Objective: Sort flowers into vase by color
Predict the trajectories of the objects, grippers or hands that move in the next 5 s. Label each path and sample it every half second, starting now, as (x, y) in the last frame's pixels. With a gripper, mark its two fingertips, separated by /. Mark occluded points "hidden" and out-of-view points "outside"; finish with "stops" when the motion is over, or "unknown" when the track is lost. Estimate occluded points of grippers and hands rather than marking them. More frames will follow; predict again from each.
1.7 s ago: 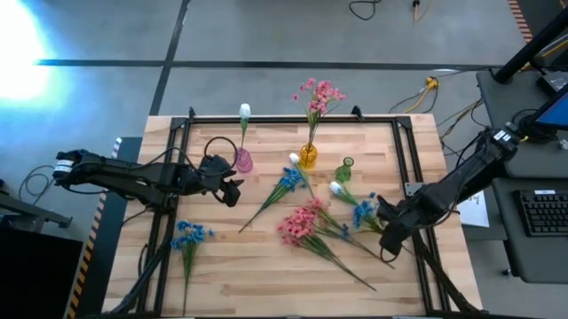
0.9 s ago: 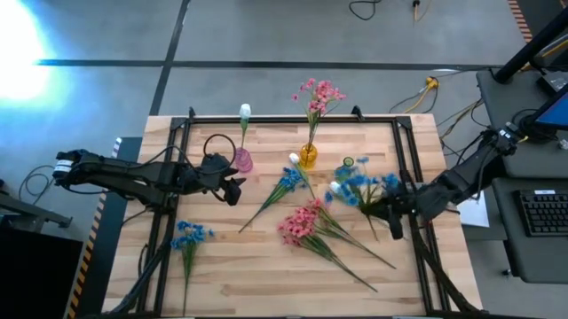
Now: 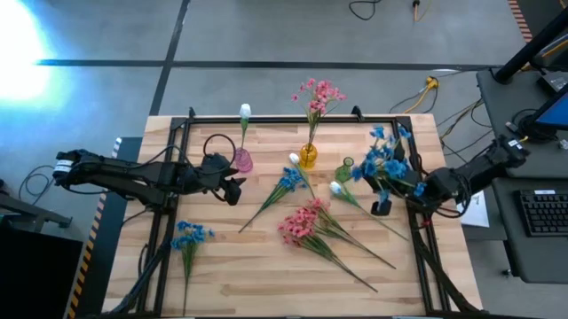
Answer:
blue flower bunch: (383, 166) (385, 156) (386, 146) (380, 137) (370, 136) (363, 138) (356, 145) (351, 146) stops
robot's left gripper: (239, 172)/(245, 179) (239, 174)/(245, 182) (233, 181)/(239, 188) (229, 187)/(235, 195) (229, 188)/(234, 195) (229, 186)/(234, 194) (229, 186)/(234, 194) (228, 185)/(234, 192) (229, 193)/(235, 201) (251, 209)/(254, 219) (258, 221)/(261, 232)
robot's right gripper: (360, 168)/(360, 167) (360, 164)/(360, 163) (365, 151)/(366, 150) (364, 140)/(364, 139) (356, 140)/(356, 140) (350, 145)/(352, 143) (347, 148)/(355, 142) (349, 158)/(361, 148) (348, 173)/(359, 162) (351, 187)/(359, 177) (353, 211)/(359, 202)

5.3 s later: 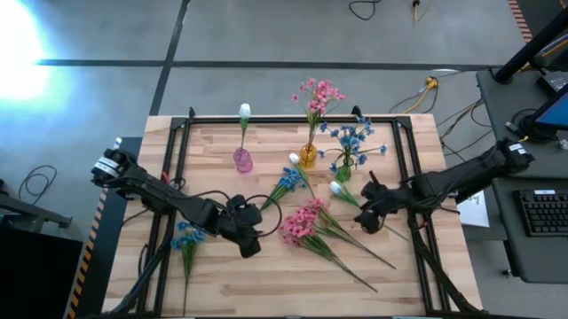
white tulip: (354, 202) (354, 202) (354, 202) (354, 203) (353, 204) (336, 205) (319, 207) (312, 204) (310, 201) (310, 202) (307, 196)
robot's left gripper: (258, 221)/(262, 232) (246, 230)/(249, 241) (250, 222)/(253, 233) (250, 219)/(253, 230) (250, 219)/(254, 230) (261, 221)/(264, 233) (290, 216)/(293, 230) (310, 212)/(313, 226) (316, 204)/(318, 214) (318, 209)/(318, 209) (315, 205)/(315, 205)
robot's right gripper: (355, 219)/(360, 209) (361, 212)/(367, 202) (353, 206)/(358, 197) (354, 205)/(355, 203) (353, 205)/(353, 205) (348, 210)/(348, 210) (321, 213)/(321, 213) (311, 208)/(311, 208) (311, 207)/(311, 207) (310, 207)/(310, 206) (314, 206)/(315, 194)

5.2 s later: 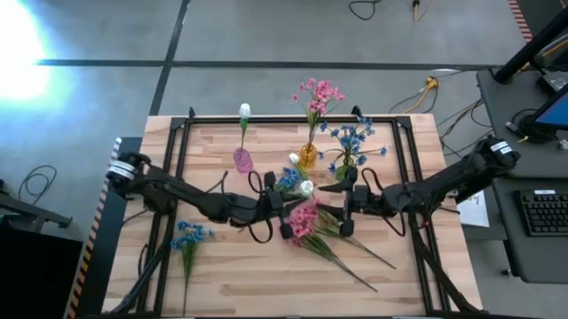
white tulip: (304, 191) (255, 152) (221, 126) (224, 121) (225, 117) (228, 119) (230, 120) (229, 121) (235, 142) stops
robot's left gripper: (308, 197)/(308, 197) (258, 158)/(258, 158) (228, 134)/(228, 134) (231, 130)/(231, 130) (232, 128)/(232, 128) (236, 130)/(236, 130) (236, 131)/(236, 131) (236, 133)/(236, 133) (235, 135)/(243, 140) (228, 148)/(237, 157) (217, 170)/(225, 178)

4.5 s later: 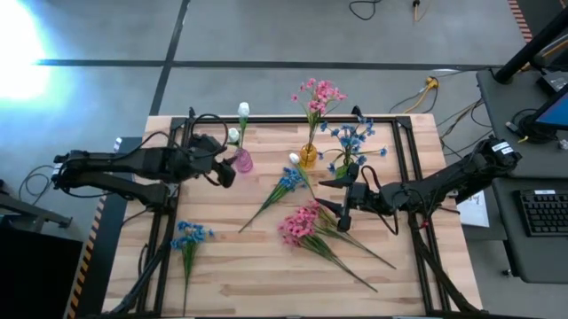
pink flower bunch: (327, 223) (327, 223) (327, 223) (327, 223) (327, 223) (327, 223) (329, 221) (332, 213) (328, 201) (308, 202) (315, 199)
robot's left gripper: (228, 148)/(237, 157) (217, 170)/(225, 178) (221, 184)/(229, 193) (232, 201)/(238, 211) (237, 207)/(243, 217) (238, 205)/(244, 216) (240, 203)/(246, 214) (241, 204)/(247, 214) (241, 205)/(247, 216) (266, 216)/(269, 229) (282, 219)/(283, 233)
robot's right gripper: (316, 197)/(319, 183) (316, 197)/(319, 183) (321, 201)/(325, 190) (330, 221)/(333, 210) (342, 236)/(345, 227) (337, 240)/(340, 230) (339, 231)/(340, 230) (346, 224)/(346, 223) (346, 214)/(346, 214) (325, 213)/(325, 213) (311, 205)/(311, 205)

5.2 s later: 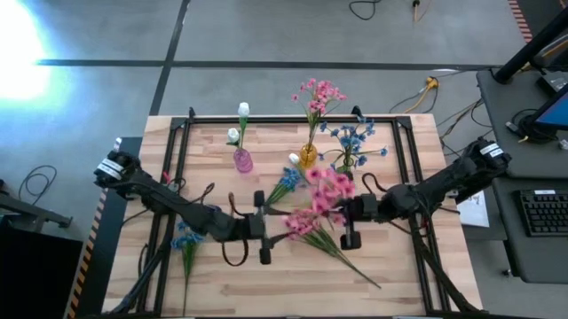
pink flower bunch: (328, 195) (311, 212) (312, 210) (321, 210) (321, 205) (320, 199) (313, 167) (306, 134) (300, 108) (297, 108) (294, 108)
robot's left gripper: (295, 215)/(296, 231) (315, 219)/(315, 235) (315, 222)/(315, 223) (310, 210)/(310, 210) (305, 204)/(305, 204) (302, 207)/(303, 214) (278, 192)/(282, 206) (267, 186)/(272, 198) (263, 184)/(268, 195) stops
robot's right gripper: (317, 209)/(317, 209) (305, 218)/(305, 218) (304, 217)/(304, 214) (294, 214)/(296, 198) (296, 205)/(297, 197) (296, 201)/(296, 201) (297, 168)/(297, 168) (293, 138)/(293, 138) (298, 122)/(298, 122) stops

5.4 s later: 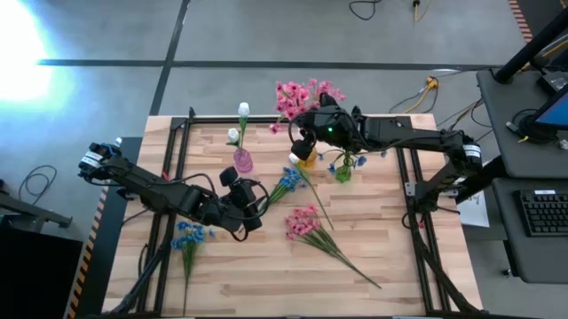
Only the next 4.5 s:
pink flower bunch: (292, 108) (287, 112) (283, 116) (283, 116) (284, 118) (286, 122) (288, 127) stops
robot's left gripper: (260, 184)/(265, 195) (260, 184)/(265, 195) (259, 184)/(264, 195) (258, 184)/(263, 194) (258, 184)/(263, 194) (258, 184)/(263, 194) (256, 184)/(262, 194) (256, 184)/(262, 195) (258, 205)/(261, 216) (257, 211)/(261, 221)
robot's right gripper: (295, 121)/(295, 121) (292, 125)/(292, 125) (290, 128)/(290, 128) (290, 129)/(290, 129) (292, 130)/(292, 130) (293, 136)/(297, 129) (298, 139)/(306, 126) (306, 141)/(315, 127) (318, 153)/(325, 137) (328, 191)/(330, 173)

